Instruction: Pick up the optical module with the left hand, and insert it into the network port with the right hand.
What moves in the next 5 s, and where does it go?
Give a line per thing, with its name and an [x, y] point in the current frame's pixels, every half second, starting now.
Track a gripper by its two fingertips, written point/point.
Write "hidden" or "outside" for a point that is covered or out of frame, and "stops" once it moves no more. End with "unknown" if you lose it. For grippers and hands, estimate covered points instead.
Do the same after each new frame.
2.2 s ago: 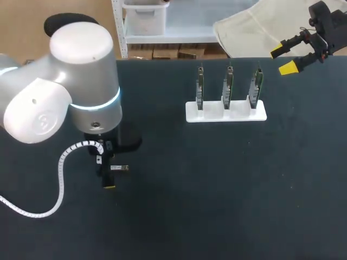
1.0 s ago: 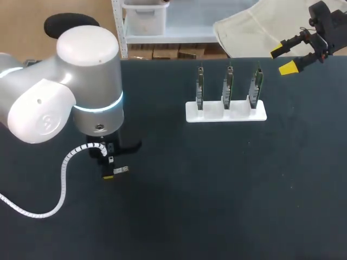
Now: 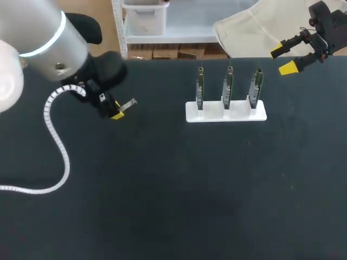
small silver optical module: [126, 106] [140, 83] [155, 59] [169, 36] [195, 23] [221, 15] [241, 22] [248, 27] [255, 33] [261, 38] [262, 41]
robot's left gripper: [118, 111]/[119, 115] [116, 112]/[118, 116] [131, 81]/[132, 85] [162, 40]/[163, 45] [194, 23]/[195, 27] [219, 21]/[219, 24] [239, 32]/[240, 35] [247, 35]/[248, 38] [250, 45]/[251, 48] [260, 46]/[260, 48] [259, 50]/[260, 52]

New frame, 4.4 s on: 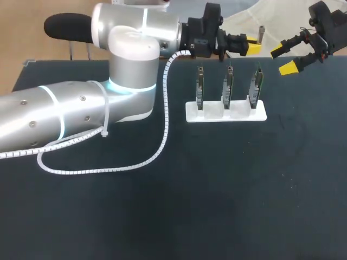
small silver optical module: [260, 37] [262, 41] [263, 44] stops
robot's left gripper: [258, 45]/[259, 48] [259, 48]/[259, 50] [261, 54]/[261, 57] stops
robot's right gripper: [279, 71]/[271, 56] [279, 71]/[271, 56] [279, 71]/[271, 56] [279, 71]/[271, 56] [279, 71]/[271, 56] [279, 71]/[271, 56] [280, 70]/[272, 54] [278, 56]/[269, 38] [271, 48]/[261, 31] [266, 48]/[257, 31] [265, 49]/[257, 32]

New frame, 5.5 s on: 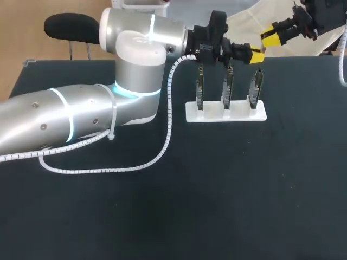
small silver optical module: [264, 46] [264, 47] [264, 49] [264, 50] [264, 50] [264, 50] [263, 49] [262, 48] [261, 48] [262, 49] [262, 53]
robot's left gripper: [261, 54]/[262, 57] [262, 55]/[263, 57] [259, 48]/[265, 63] [260, 44]/[265, 62] [252, 49]/[258, 68] [254, 50]/[258, 68] [253, 52]/[257, 70] [250, 54]/[254, 72] [252, 57]/[257, 74] stops

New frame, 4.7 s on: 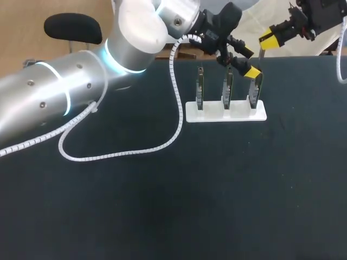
small silver optical module: [262, 50] [262, 56] [261, 58] [260, 59] [261, 61] [260, 61] [260, 62] [260, 64] [261, 66] stops
robot's right gripper: [261, 45]/[259, 43] [261, 50]/[260, 47] [260, 53]/[258, 50] [260, 53]/[259, 50] [259, 55]/[258, 53] [260, 56]/[258, 53] [259, 57]/[258, 54] [260, 59]/[259, 56] [260, 60]/[259, 57] [260, 62]/[259, 59] [261, 64]/[257, 55]

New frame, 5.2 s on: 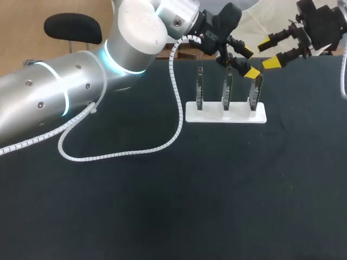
robot's right gripper: [264, 64]/[259, 49] [272, 62]/[267, 44] [275, 62]/[272, 44] [274, 56]/[272, 47] [266, 50]/[266, 50] [261, 52]/[261, 51] [261, 55]/[261, 55] [260, 59]/[260, 59] [259, 63]/[259, 63] stops

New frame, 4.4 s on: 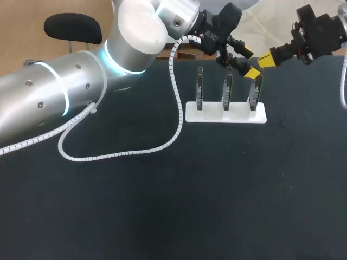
robot's left gripper: [251, 57]/[256, 74] [251, 57]/[256, 74] [251, 57]/[256, 74] [251, 57]/[256, 74] [251, 57]/[256, 74] [251, 57]/[256, 74] [251, 57]/[256, 74] [251, 57]/[256, 74] [251, 57]/[256, 74] [251, 57]/[256, 74] [250, 43]/[256, 62]
robot's right gripper: [259, 63]/[259, 63] [259, 65]/[259, 65] [259, 62]/[259, 62] [259, 62]/[259, 62] [259, 64]/[259, 64] [259, 65]/[259, 65] [259, 66]/[259, 66] [258, 67]/[258, 67] [258, 67]/[258, 67] [260, 58]/[260, 58] [262, 51]/[262, 51]

